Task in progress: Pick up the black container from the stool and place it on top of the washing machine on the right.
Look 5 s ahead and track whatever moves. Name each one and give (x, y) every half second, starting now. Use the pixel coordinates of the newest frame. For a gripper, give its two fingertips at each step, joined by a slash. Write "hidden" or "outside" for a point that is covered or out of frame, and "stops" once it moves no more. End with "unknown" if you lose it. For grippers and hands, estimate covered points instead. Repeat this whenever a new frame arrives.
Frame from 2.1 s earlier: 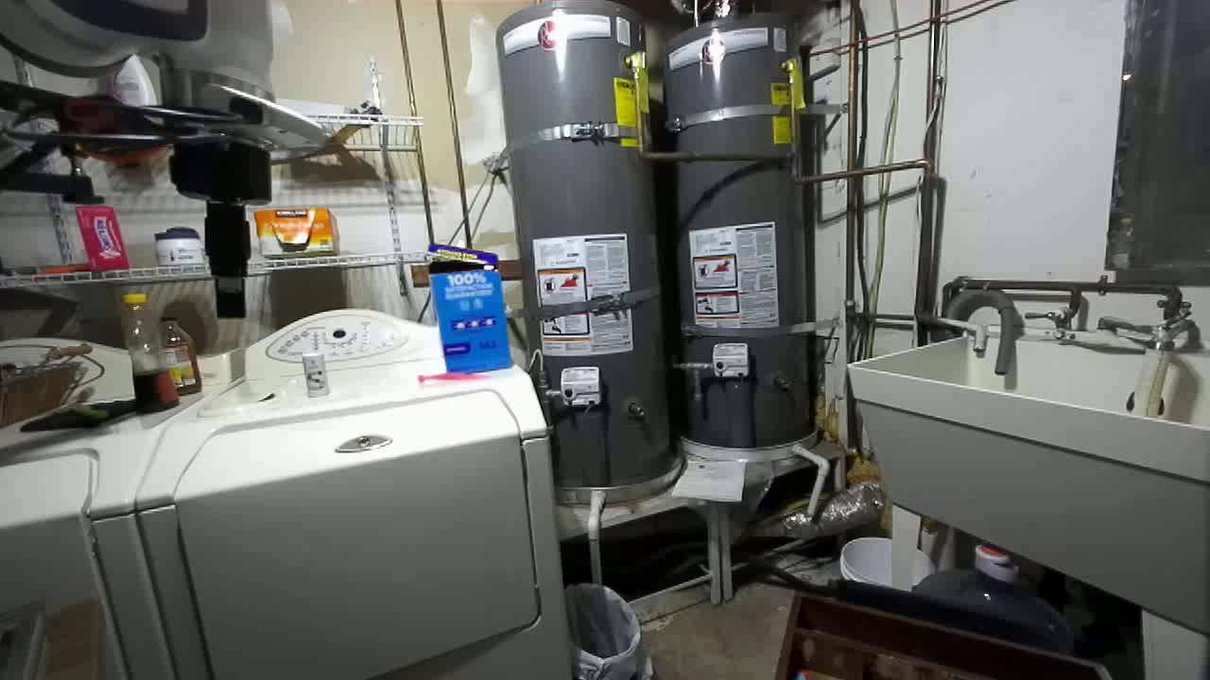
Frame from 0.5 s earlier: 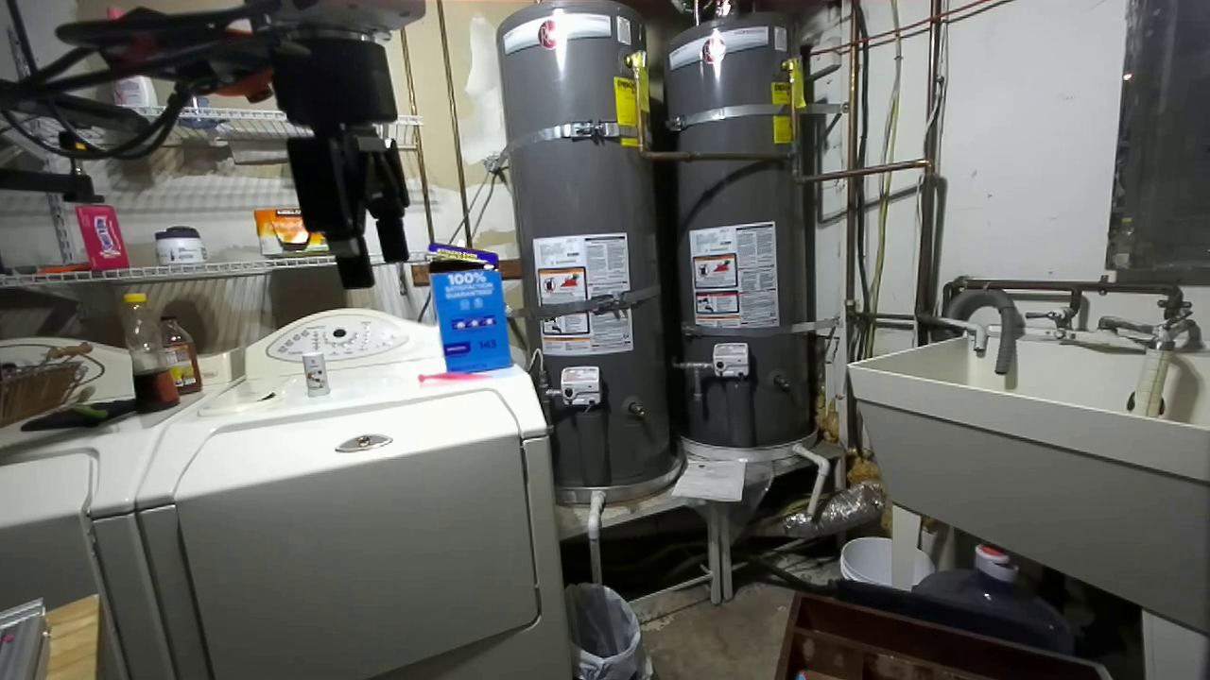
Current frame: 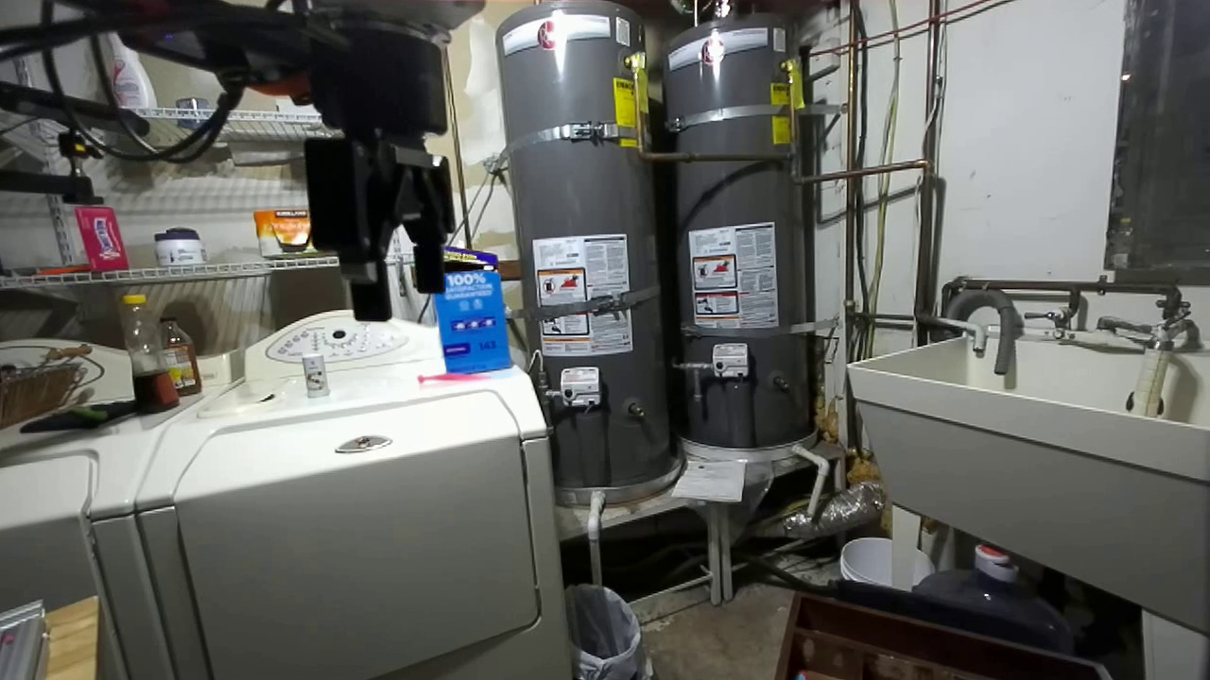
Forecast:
gripper: (379, 318)/(434, 295) (547, 405)/(603, 381) (720, 406)/(740, 389) (722, 403)/(742, 387) (929, 511)/(914, 462) (994, 660)/(958, 596) outside/(989, 616) outside outside outside outside

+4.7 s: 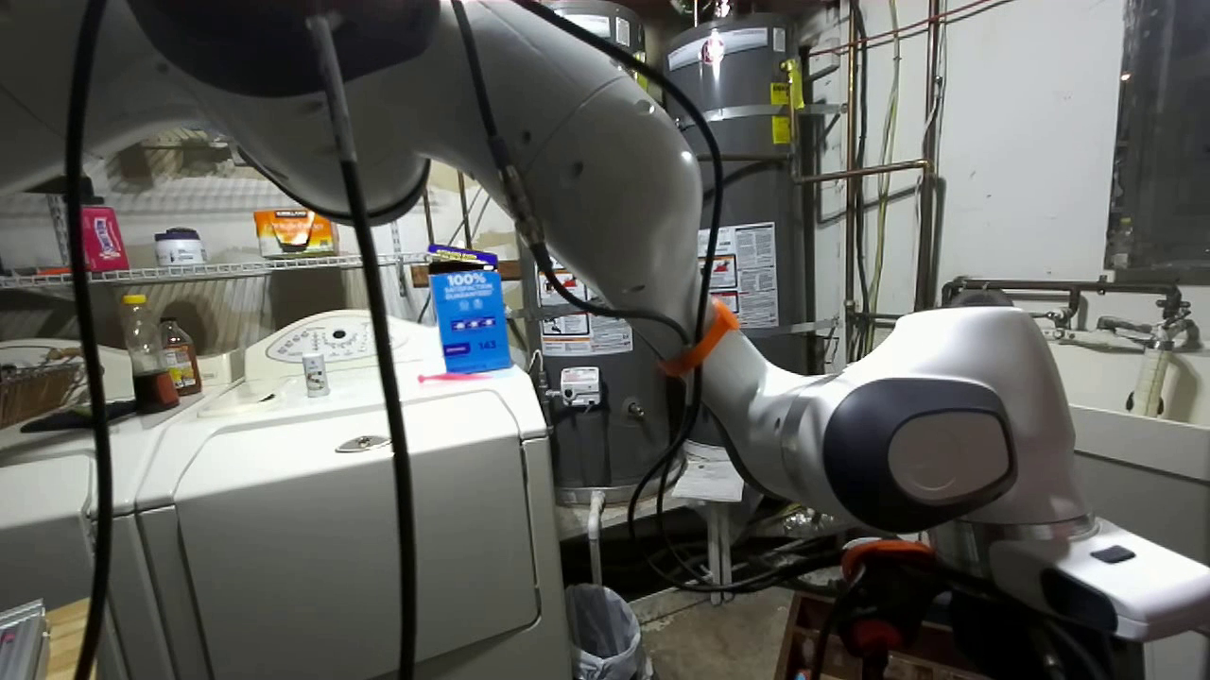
small black container: hidden hidden hidden hidden (879, 584) (856, 534) (725, 455) (594, 379) (573, 370) (448, 356) (399, 342)
gripper: outside outside outside outside/(1006, 676) (894, 554)/(872, 540) (879, 522)/(855, 512) (714, 415)/(696, 414) (601, 364)/(584, 365) (580, 358)/(562, 359) (455, 347)/(436, 346) (412, 330)/(390, 329)

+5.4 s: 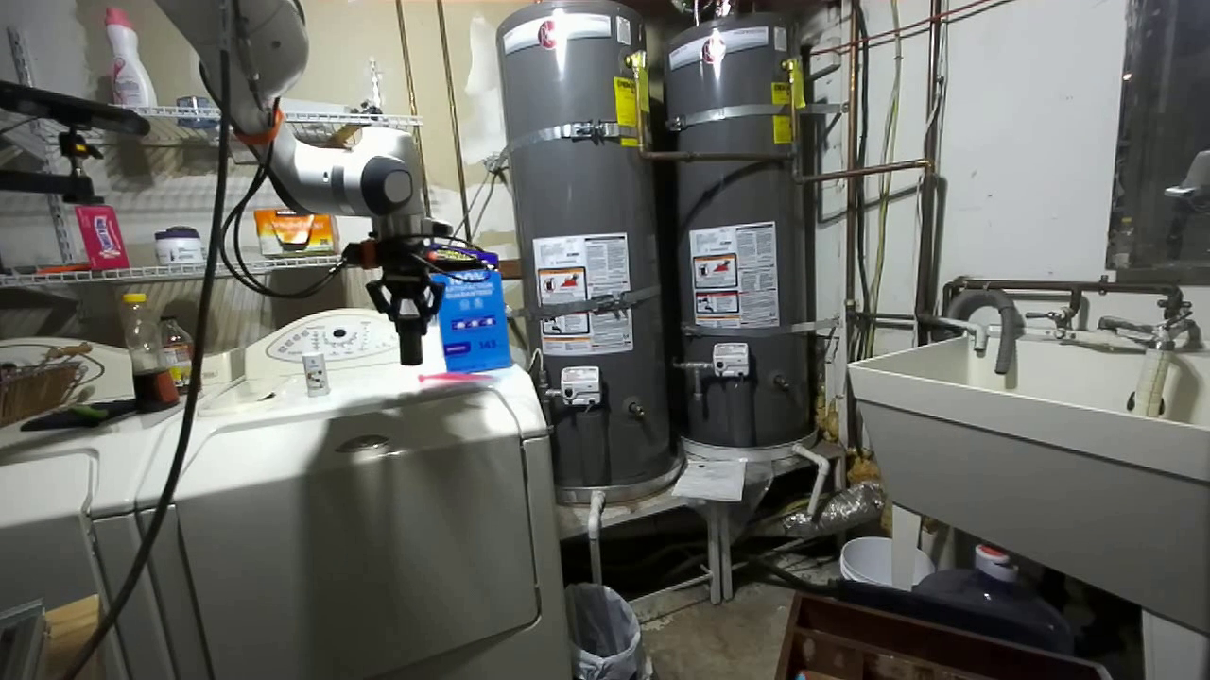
small black container: (410, 344) (400, 348) (389, 359) (393, 359) (393, 357) (389, 351) (382, 359) (380, 370) (384, 371) (393, 368) (400, 365)
gripper: (423, 334)/(401, 333) (411, 341)/(388, 340) (399, 353)/(376, 354) (395, 355)/(374, 358) (401, 348)/(381, 353) (393, 342)/(374, 348) (388, 349)/(369, 353) (388, 362)/(369, 365) (387, 365)/(368, 368) (400, 361)/(381, 366) (405, 355)/(386, 360)

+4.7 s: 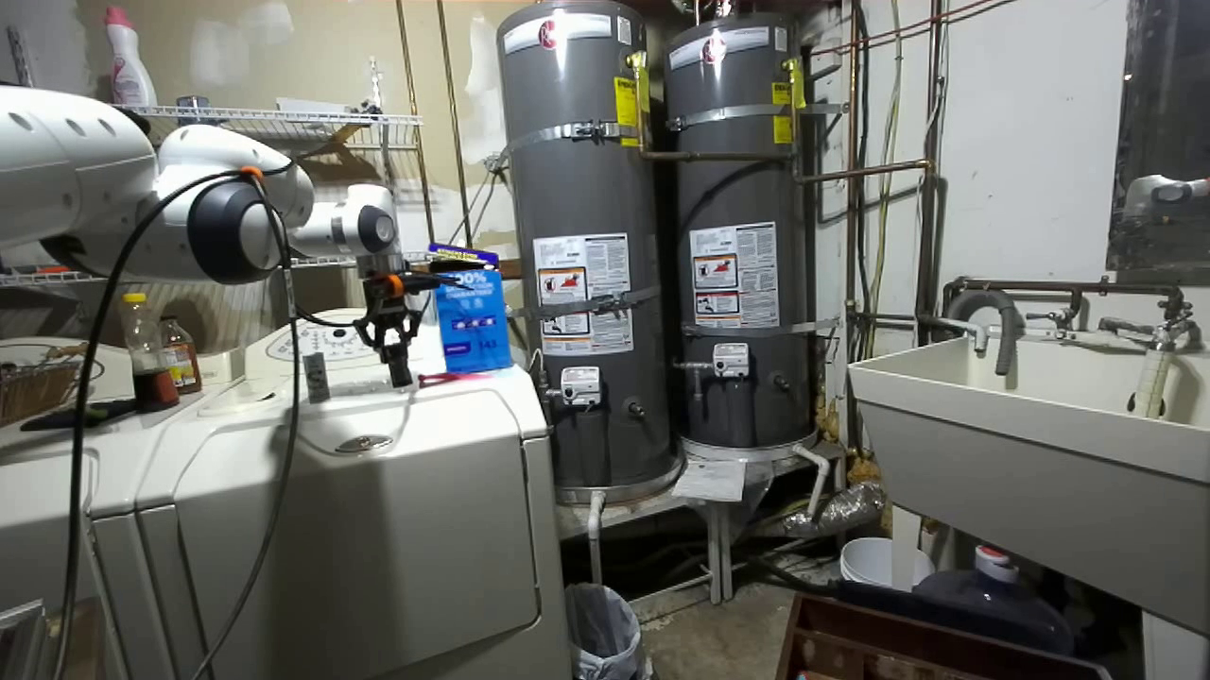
gripper: (403, 358)/(385, 362) (405, 355)/(387, 360) (409, 353)/(392, 358) (418, 347)/(385, 356) (410, 347)/(373, 357) (386, 333)/(351, 350) (360, 292)/(324, 313) (362, 277)/(327, 298) (368, 224)/(339, 246) (360, 190)/(336, 214) (380, 183)/(359, 208)

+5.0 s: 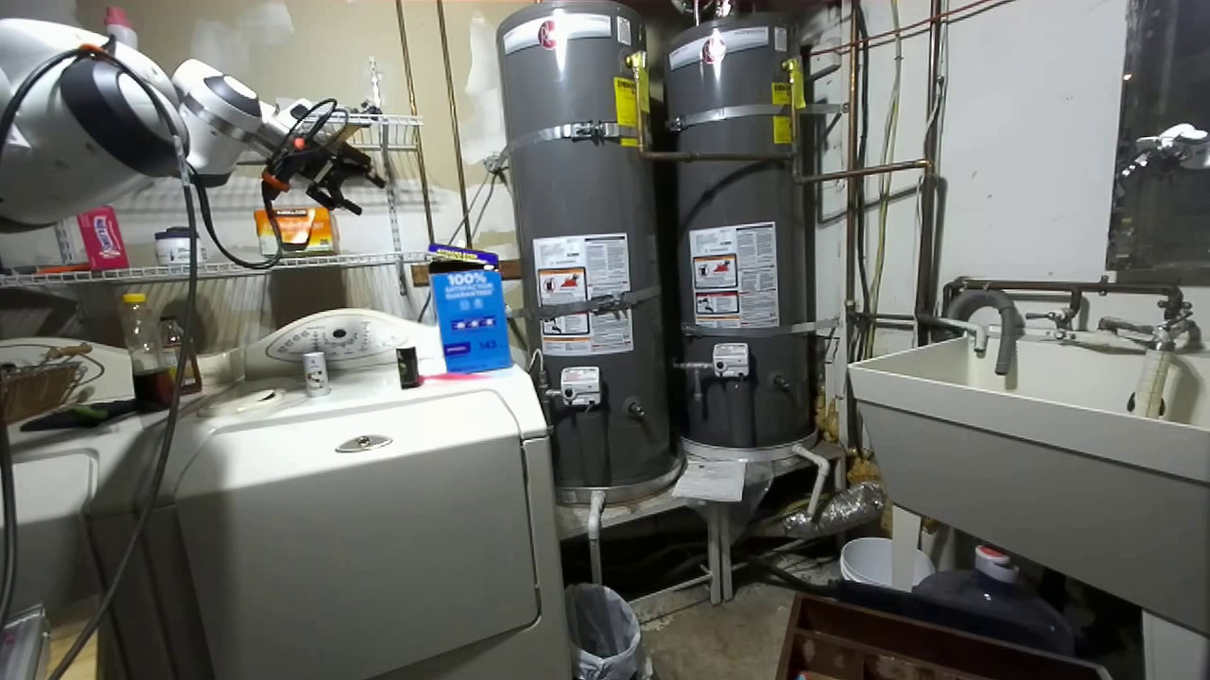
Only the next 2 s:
gripper: (380, 183)/(359, 208) (393, 140)/(385, 169) (379, 115)/(377, 143) stops

